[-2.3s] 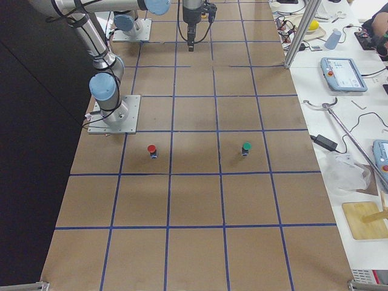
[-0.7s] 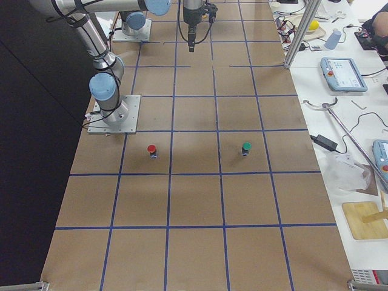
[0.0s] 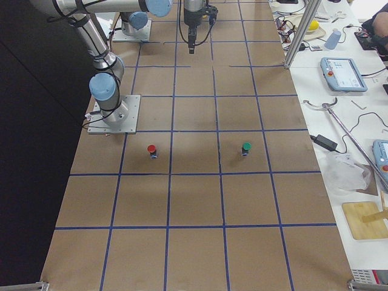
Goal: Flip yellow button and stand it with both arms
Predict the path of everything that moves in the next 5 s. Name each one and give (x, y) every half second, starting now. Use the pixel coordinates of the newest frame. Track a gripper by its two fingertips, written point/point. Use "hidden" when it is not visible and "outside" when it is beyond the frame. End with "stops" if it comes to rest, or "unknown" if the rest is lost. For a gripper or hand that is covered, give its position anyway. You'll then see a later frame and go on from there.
robot's left gripper: (207, 5)/(202, 11) (208, 6)/(203, 12) (207, 10)/(204, 13) (208, 10)/(206, 12) (208, 15)/(207, 15) (207, 19)/(207, 16) (203, 10)/(205, 5) (200, 8)/(202, 2) stops
robot's right gripper: (193, 42)/(192, 53) (192, 45)/(190, 56) (192, 46)/(190, 57) (189, 47)/(187, 58) (187, 50)/(185, 61) (198, 35)/(189, 49) (209, 23)/(194, 35) (211, 12)/(195, 23) (206, 10)/(192, 21) (203, 6)/(189, 17) (203, 3)/(190, 14)

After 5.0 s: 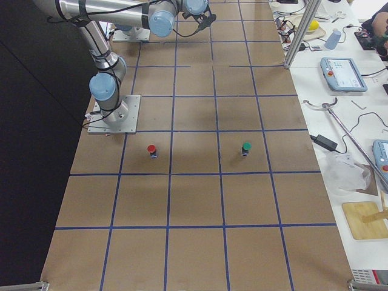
yellow push button: hidden hidden hidden hidden hidden hidden hidden (189, 82) (188, 103) (190, 119) (192, 136)
robot's left gripper: (200, 9)/(202, 3) (199, 9)/(202, 3) (199, 9)/(202, 3) (198, 10)/outside (202, 10)/outside (208, 7)/(212, 1) outside outside stops
robot's right gripper: (204, 3)/(190, 14) (203, 4)/(191, 14) (201, 7)/(194, 11) (201, 7)/(194, 11) (205, 16)/(198, 21) (202, 38)/(197, 44) (194, 57)/(192, 64) (193, 81)/(194, 88) (191, 97)/(196, 103) (189, 113)/(196, 117) (190, 130)/(198, 132)

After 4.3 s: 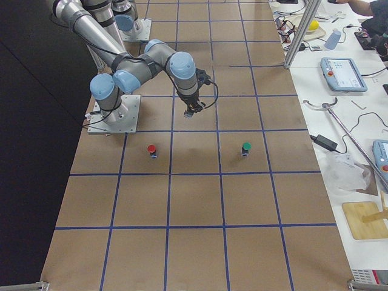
yellow push button: (189, 113) (191, 130) hidden hidden hidden hidden hidden hidden (199, 149) stops
robot's right gripper: (190, 106)/(197, 111) (190, 125)/(197, 127) (190, 138)/(198, 138) (194, 142)/(201, 141) (196, 148)/(204, 147) (196, 147)/(204, 147) (192, 146)/(209, 146) (193, 135)/(210, 141) (192, 104)/(206, 115) (185, 78)/(189, 93) (189, 57)/(183, 72)

